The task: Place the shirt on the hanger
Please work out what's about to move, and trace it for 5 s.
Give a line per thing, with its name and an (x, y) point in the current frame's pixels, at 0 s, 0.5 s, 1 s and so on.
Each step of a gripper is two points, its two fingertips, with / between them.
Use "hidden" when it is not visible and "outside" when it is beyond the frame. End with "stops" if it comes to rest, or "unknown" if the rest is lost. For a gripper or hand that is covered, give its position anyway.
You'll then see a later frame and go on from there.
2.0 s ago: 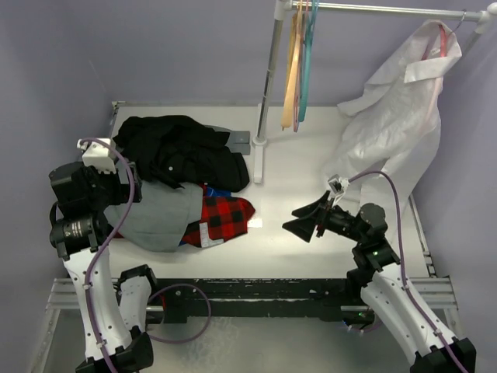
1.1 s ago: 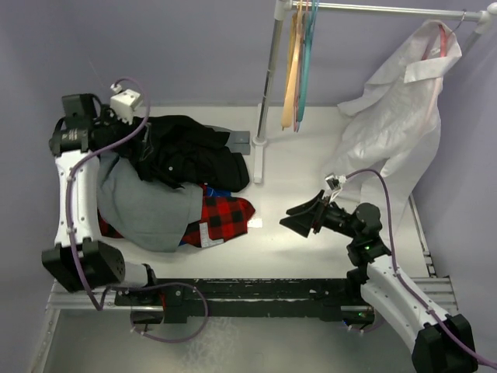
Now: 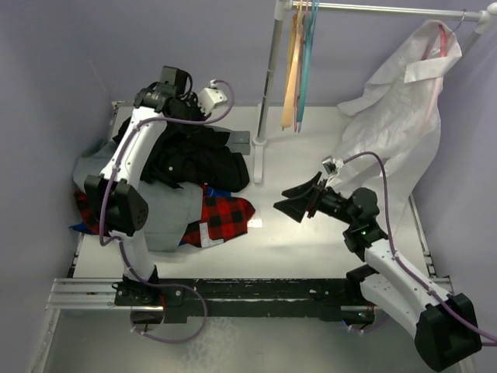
black button-up shirt: (189, 158) (189, 158) (189, 157) (187, 149) (181, 148) (173, 144) (168, 146) (167, 149) (164, 149) (155, 147) (167, 167)
robot's left gripper: (197, 129)/(197, 129) (172, 111)/(187, 135) (167, 134)/(168, 135) (176, 95)/(176, 95) (147, 70)/(147, 70) (106, 48)/(106, 48) (99, 56)/(99, 56) (98, 57)/(98, 57) (89, 60)/(89, 60) outside outside
robot's right gripper: (275, 203)/(282, 192) (271, 205)/(279, 195) (271, 208)/(279, 199) (275, 205)/(285, 196) (256, 195)/(274, 180) (242, 189)/(260, 168) (225, 162)/(241, 140) (221, 175)/(233, 152) (219, 158)/(219, 157) (217, 129)/(218, 129) (236, 49)/(236, 48)

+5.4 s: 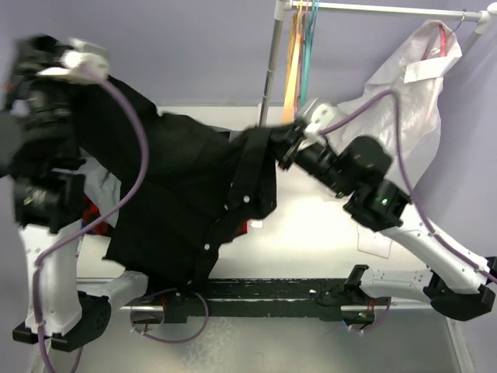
black button-up shirt: (177, 185) (194, 205) (197, 209) stops
light blue wire hanger: (307, 66) (307, 66) (307, 66) (307, 66) (307, 66) (307, 66) (307, 66) (306, 66) (310, 67) (320, 76) (340, 102)
robot's left gripper: (24, 38)/(24, 38) (110, 101)/(110, 101) (114, 113)/(114, 113) (118, 100)/(131, 108) (104, 71)/(137, 92) (104, 83)/(138, 106) (110, 88)/(141, 111) (115, 92)/(145, 114) (116, 93)/(146, 116) (117, 93)/(146, 116) (177, 119)/(196, 145)
robot's right gripper: (253, 126)/(253, 126) (247, 213)/(248, 213) (243, 200)/(243, 200) (250, 198)/(269, 184) (280, 169)/(304, 152) (318, 74)/(340, 79) (312, 72)/(330, 76) (304, 67)/(321, 72) (302, 69)/(307, 70) (311, 68)/(312, 68) (334, 82)/(335, 82)

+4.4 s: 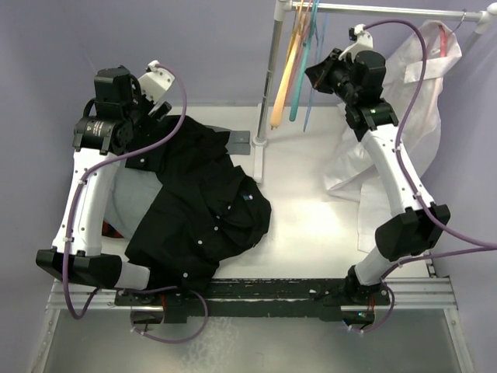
light blue wire hanger: (315, 69) (334, 95) (335, 158) (319, 211) (310, 232) (298, 236) (278, 223) (267, 204) (256, 199) (244, 200) (240, 200)
robot's left gripper: (117, 93)/(146, 116) (150, 108)/(173, 133) (227, 157)/(240, 181) (231, 171)/(244, 193) (228, 186)/(235, 199) (229, 177)/(229, 177) (226, 159)/(226, 159) (225, 157)/(225, 157) (223, 163)/(223, 163) (223, 182)/(223, 182) (221, 197)/(221, 197)
robot's right gripper: (308, 70)/(309, 70) (328, 64)/(329, 64) (334, 170)/(334, 170) (315, 229)/(316, 229) (312, 241)/(312, 241) (304, 251)/(304, 251) (291, 221)/(291, 221) (274, 210)/(274, 210) (254, 207)/(254, 207) (245, 200)/(245, 200) (230, 200)/(230, 200)

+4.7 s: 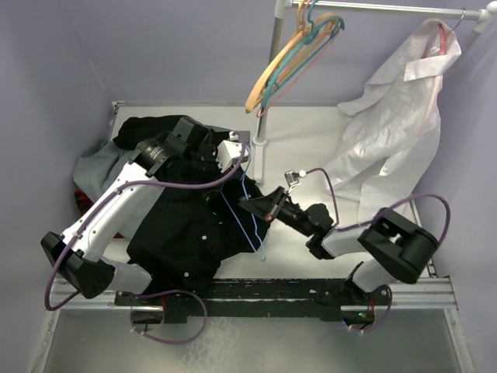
light blue wire hanger: (241, 200) (240, 200) (239, 199) (238, 199) (238, 199) (239, 199) (238, 204) (234, 204) (230, 180) (231, 166) (230, 164)
robot's left gripper: (222, 188)/(222, 188) (219, 199)/(219, 199) (202, 201)/(208, 226) (199, 158)/(197, 187) (219, 155)/(211, 179) (233, 169)/(225, 187) (235, 185)/(231, 192) (231, 191)/(230, 191) (219, 169)/(219, 169) (213, 156)/(213, 156) (210, 156)/(210, 156)
robot's right gripper: (240, 202)/(240, 202) (229, 200)/(229, 200) (235, 199)/(235, 199) (236, 200)/(236, 200) (236, 201)/(236, 201) (236, 202)/(236, 202) (239, 202)/(239, 202) (242, 203)/(243, 203) (288, 201)/(286, 188) (277, 214)/(284, 208) (263, 206)/(270, 201)

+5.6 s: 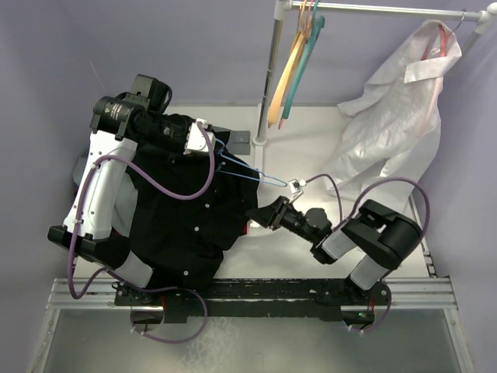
black button-up shirt: (189, 208) (191, 208) (196, 211) (199, 211) (201, 211) (202, 212) (203, 216) stops
light blue wire hanger: (230, 164) (229, 166) (218, 175) (219, 165) (226, 161) (230, 166) (230, 184) (225, 199) (223, 202) (222, 200) (225, 198)
robot's left gripper: (210, 156)/(210, 156) (207, 159)/(207, 159) (196, 167)/(196, 167) (196, 158)/(196, 158) (214, 157)/(214, 158) (218, 158)/(218, 159) (214, 181)/(214, 181) (210, 192)/(210, 192) (210, 196)/(209, 196) stops
robot's right gripper: (246, 212)/(249, 212) (260, 202)/(260, 202) (275, 194)/(275, 194) (279, 181)/(279, 181) (243, 190)/(243, 190) (229, 205)/(235, 197) (268, 205)/(285, 177) (267, 234)/(277, 202) (258, 225)/(261, 208) (251, 215)/(252, 213) (237, 206)/(237, 202)

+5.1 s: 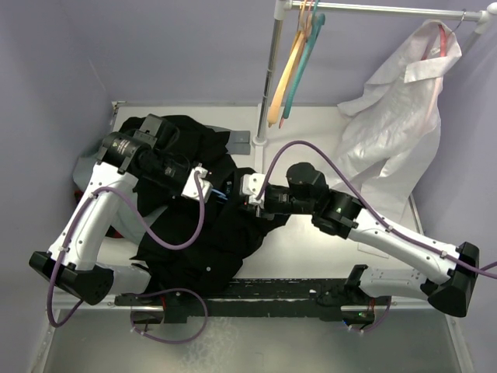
black button-up shirt: (205, 218) (205, 218) (207, 220) (213, 222) (215, 224) (221, 226) (231, 221) (249, 211) (274, 189) (302, 159) (322, 140)
light blue wire hanger: (226, 197) (227, 199) (241, 200) (253, 197) (254, 200) (257, 197) (280, 186) (321, 168) (346, 135) (367, 93) (381, 65)
robot's left gripper: (213, 196)/(213, 196) (213, 196)/(213, 197) (206, 158)/(201, 192) (175, 149)/(177, 182) (179, 167)/(179, 167) (167, 150)/(167, 178) (183, 153)/(192, 187) (173, 164)/(190, 191) (173, 171)/(190, 196) (175, 172)/(192, 198) (178, 171)/(193, 197)
robot's right gripper: (236, 206)/(236, 201) (234, 212)/(234, 209) (254, 211)/(254, 211) (268, 212)/(268, 212) (271, 218)/(271, 217) (283, 214)/(283, 214) (290, 205)/(291, 205) (316, 193)/(316, 193) (347, 148)/(348, 149) (372, 105)/(373, 105) (384, 85)/(385, 85)

